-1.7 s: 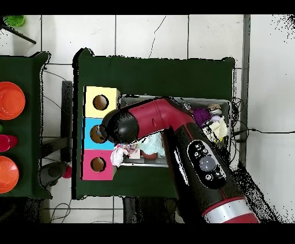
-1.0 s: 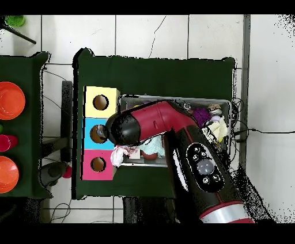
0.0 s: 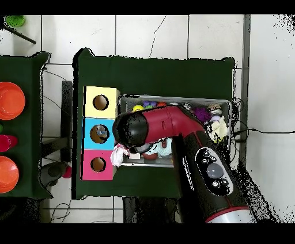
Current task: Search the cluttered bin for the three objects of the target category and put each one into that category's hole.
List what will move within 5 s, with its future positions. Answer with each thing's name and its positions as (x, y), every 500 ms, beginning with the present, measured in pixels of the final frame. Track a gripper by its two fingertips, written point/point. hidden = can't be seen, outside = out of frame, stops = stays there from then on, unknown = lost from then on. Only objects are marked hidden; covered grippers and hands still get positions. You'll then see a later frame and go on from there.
white patterned cloth: (123, 152) (123, 152) (123, 152) (124, 151) (125, 151) (125, 151) hidden (145, 124) (143, 118) (147, 110) (153, 112)
gripper: (135, 140)/(144, 135) (130, 147)/(139, 143) (127, 147)/(135, 142) (120, 142)/(128, 138) (120, 145)/(128, 141) (121, 145)/(121, 145) (122, 143)/(122, 143) (131, 133)/(131, 133) (136, 121)/(136, 121) (138, 116)/(138, 116) (144, 118)/(144, 118)

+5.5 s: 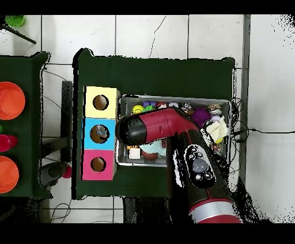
white patterned cloth: (155, 116) (161, 115) (171, 114) (182, 113) (186, 112) (184, 113) (182, 114) (180, 114) stops
gripper: (144, 123)/(144, 123) (149, 123)/(149, 123) (162, 120)/(162, 120) (173, 120)/(173, 120) (177, 119)/(177, 119) (174, 121)/(182, 115) (172, 120)/(180, 115) (162, 124)/(171, 120) (156, 131)/(165, 127) (148, 132)/(157, 128) (142, 128)/(150, 125)

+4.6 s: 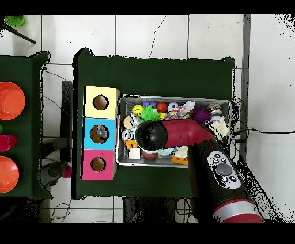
white patterned cloth: (179, 115) (179, 115) (179, 115) (179, 115) (179, 115) (180, 114) (181, 113) (182, 113) (182, 113) (183, 113) (186, 113)
light blue cloth: (153, 138) (153, 138) (153, 138) (153, 138) (153, 138) (154, 138) (154, 138) (154, 139) (154, 139) (156, 138) (165, 132)
gripper: (148, 131)/(156, 128) (141, 128)/(150, 125) (138, 136)/(146, 132) (144, 138)/(151, 134) (148, 138)/(156, 134) (152, 136)/(159, 132) (155, 131)/(159, 129) (159, 128)/(159, 128) (160, 125)/(160, 125) (166, 120)/(166, 120) (179, 116)/(179, 116)

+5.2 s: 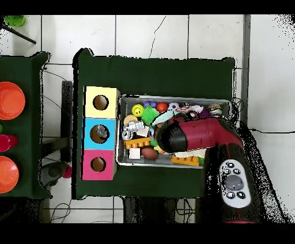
light blue cloth: (169, 129) (182, 120) (180, 116) (176, 116) stops
gripper: (194, 114)/(194, 114) (207, 109)/(210, 108) (197, 106)/(206, 102) (186, 112)/(195, 108) (177, 114)/(187, 109) (168, 115)/(177, 111) (159, 117)/(167, 112) (151, 123)/(159, 119) (151, 125)/(159, 122) (155, 129)/(163, 125) (155, 130)/(163, 126)

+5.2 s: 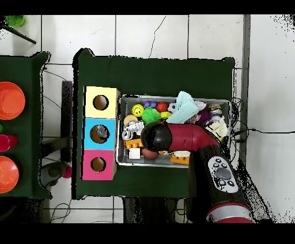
gripper: (154, 130)/(163, 127) (151, 131)/(160, 128) (151, 131)/(159, 128) (150, 131)/(158, 128) (147, 133)/(155, 130) (148, 136)/(156, 133) (152, 138)/(156, 137) (154, 138)/(154, 138) (155, 137)/(155, 137) (157, 135)/(157, 135) (159, 135)/(160, 135)

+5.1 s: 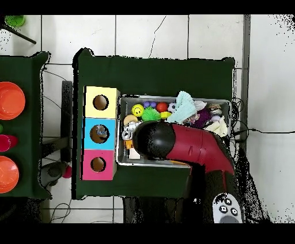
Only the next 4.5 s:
gripper: (158, 137)/(158, 137) (149, 139)/(149, 139) (133, 136)/(133, 136) (118, 140)/(119, 140) (108, 137)/(109, 137) (105, 134)/(105, 134) (105, 134)/(105, 134) (105, 132)/(105, 132) (103, 127)/(103, 127) (100, 135)/(101, 134)

